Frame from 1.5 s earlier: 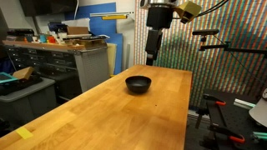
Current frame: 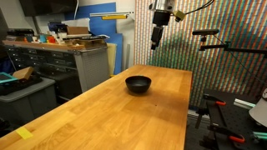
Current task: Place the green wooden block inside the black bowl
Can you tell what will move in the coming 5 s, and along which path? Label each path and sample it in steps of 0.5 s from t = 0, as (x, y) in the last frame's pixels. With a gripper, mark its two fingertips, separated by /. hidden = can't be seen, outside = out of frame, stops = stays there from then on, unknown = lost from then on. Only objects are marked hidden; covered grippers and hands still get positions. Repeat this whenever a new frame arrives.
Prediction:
green wooden block: (141, 78) (141, 78) (141, 78) (141, 78) (141, 78) (141, 78) (141, 77) (139, 75) (137, 68) (134, 66) (134, 72)
gripper: (156, 47)/(153, 50) (153, 51)/(149, 54) (148, 57)/(143, 61) (145, 63)/(140, 67) (145, 69)/(140, 72) (144, 72)/(139, 76) (142, 76)/(138, 79) (140, 76)/(137, 78) (137, 68)/(135, 69) (133, 64)/(130, 66) (133, 72)/(130, 75)

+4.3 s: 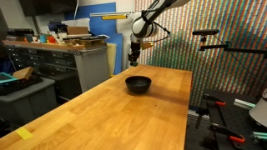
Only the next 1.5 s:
green wooden block: (134, 64) (133, 70) (137, 78) (137, 84)
gripper: (134, 64)/(131, 65) (133, 69)/(130, 71) (136, 78)/(133, 80) (140, 80)/(136, 84)

